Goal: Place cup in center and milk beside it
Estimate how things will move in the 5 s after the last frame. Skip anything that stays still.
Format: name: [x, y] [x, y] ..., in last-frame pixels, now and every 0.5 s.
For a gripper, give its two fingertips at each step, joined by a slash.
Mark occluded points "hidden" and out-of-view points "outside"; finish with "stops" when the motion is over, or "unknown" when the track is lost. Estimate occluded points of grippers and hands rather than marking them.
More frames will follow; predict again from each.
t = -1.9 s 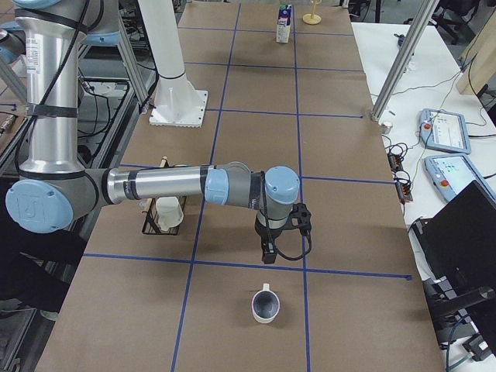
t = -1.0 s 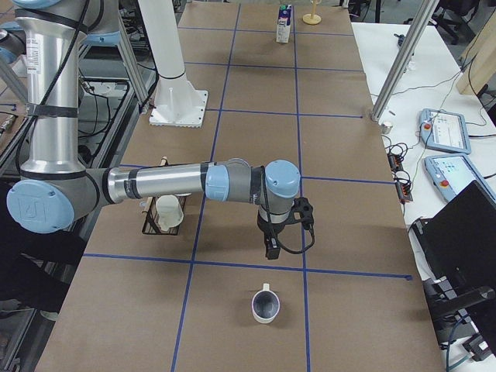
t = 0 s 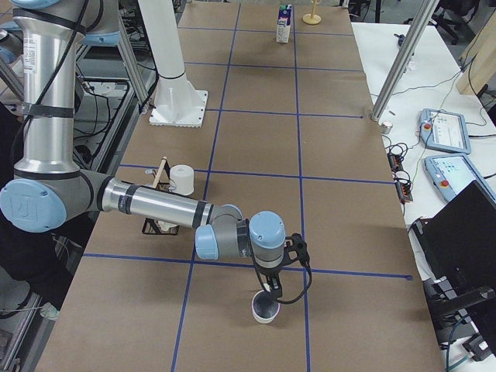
white mug with dark interior: [265, 305] [265, 305] [265, 305] [265, 305] [265, 305] [265, 305] [279, 290] [295, 263] [305, 204] [307, 153] [291, 124]
right gripper: [277, 297]/[270, 286] [280, 324]/[270, 309] [279, 339]/[270, 321] [276, 340]/[269, 323] [275, 336]/[270, 323] [274, 332]/[270, 322] [287, 315]/[283, 306] [300, 286]/[297, 278] [303, 218]/[302, 211] [301, 159]/[302, 154] [284, 123]/[287, 120]

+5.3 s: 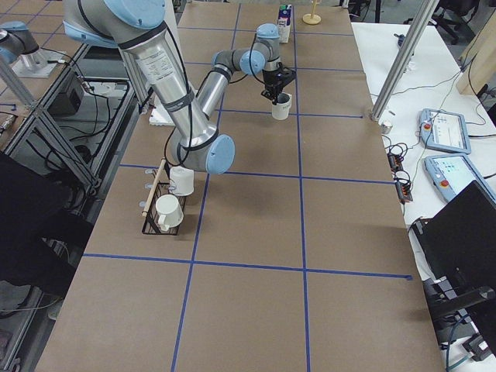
white mug with dark interior: [281, 106] [274, 104] [269, 103] [267, 103] stops
right gripper: [274, 101]/[277, 98] [266, 98]/[270, 96] [261, 97]/[266, 94] [259, 97]/[265, 94] [257, 97]/[264, 93] [260, 93]/[272, 85] [281, 113]/[290, 104] [310, 157]/[312, 149] [316, 212]/[322, 204] [302, 234]/[307, 224] [291, 253]/[295, 241]

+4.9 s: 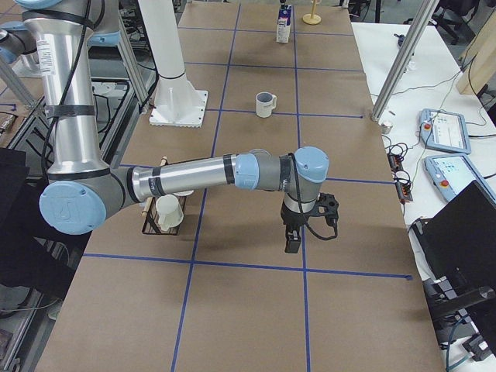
blue and white milk carton: [284, 24] [284, 24] [284, 24] [284, 24] [284, 24] [284, 23] [284, 23] [284, 22] [286, 32] [280, 50] [273, 67]
right gripper: [291, 253]/[295, 241] [291, 253]/[295, 242] [291, 254]/[295, 242] [291, 254]/[295, 242] [291, 254]/[295, 242] [290, 255]/[294, 242] [290, 255]/[294, 243] [289, 256]/[293, 243] [287, 257]/[291, 245] [285, 259]/[289, 247] [284, 260]/[288, 247]
left gripper: [283, 7]/[283, 3] [283, 10]/[283, 5] [284, 11]/[284, 7] [284, 11]/[284, 7] [284, 11]/[284, 8] [285, 10]/[285, 7] [285, 9]/[285, 6] [285, 8]/[285, 5] [288, 16]/[288, 13] [283, 34]/[283, 31] [277, 50]/[277, 47]

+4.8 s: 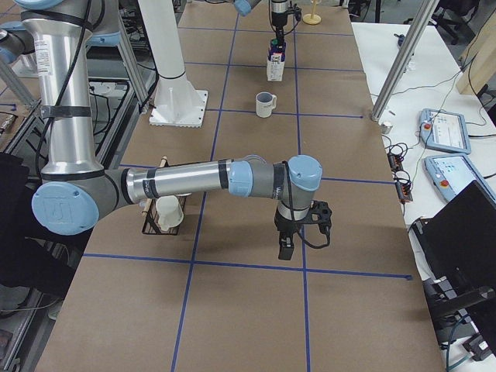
blue and white milk carton: [276, 61] [269, 73] [264, 80] stops
right gripper: [284, 260]/[288, 247] [284, 260]/[288, 248] [284, 260]/[288, 248] [283, 260]/[288, 248] [283, 260]/[288, 248] [281, 262]/[285, 250] [278, 265]/[282, 253] [275, 268]/[279, 256] [269, 273]/[274, 260] [265, 278]/[269, 264] [263, 280]/[267, 266]
left gripper: [280, 45]/[280, 42] [273, 56]/[273, 53] [269, 63]/[269, 59] [270, 60]/[270, 55] [270, 57]/[270, 52] outside outside outside outside outside outside

